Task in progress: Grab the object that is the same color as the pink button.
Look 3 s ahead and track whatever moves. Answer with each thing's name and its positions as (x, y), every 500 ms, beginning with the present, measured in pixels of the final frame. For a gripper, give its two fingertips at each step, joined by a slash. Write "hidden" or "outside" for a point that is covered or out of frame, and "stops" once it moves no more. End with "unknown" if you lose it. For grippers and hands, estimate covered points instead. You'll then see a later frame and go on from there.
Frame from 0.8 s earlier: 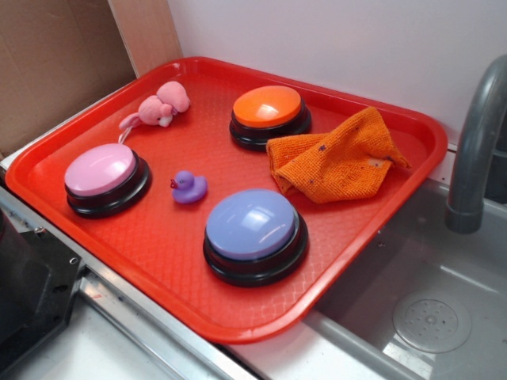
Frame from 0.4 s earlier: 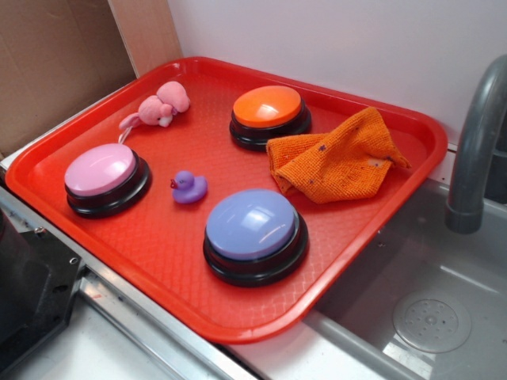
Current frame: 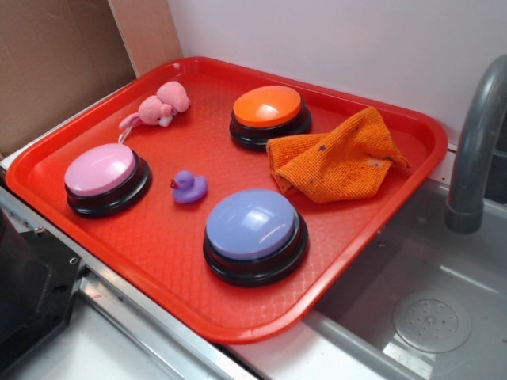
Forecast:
pink plush bunny: (159, 106) (159, 106) (159, 106) (159, 106) (160, 106) (165, 104) (148, 72)
robot's right gripper: outside outside/(83, 15) (99, 29)/(107, 50) (138, 53)/(144, 76) (156, 89)/(161, 113) (174, 115)/(179, 133) (156, 86)/(163, 102)

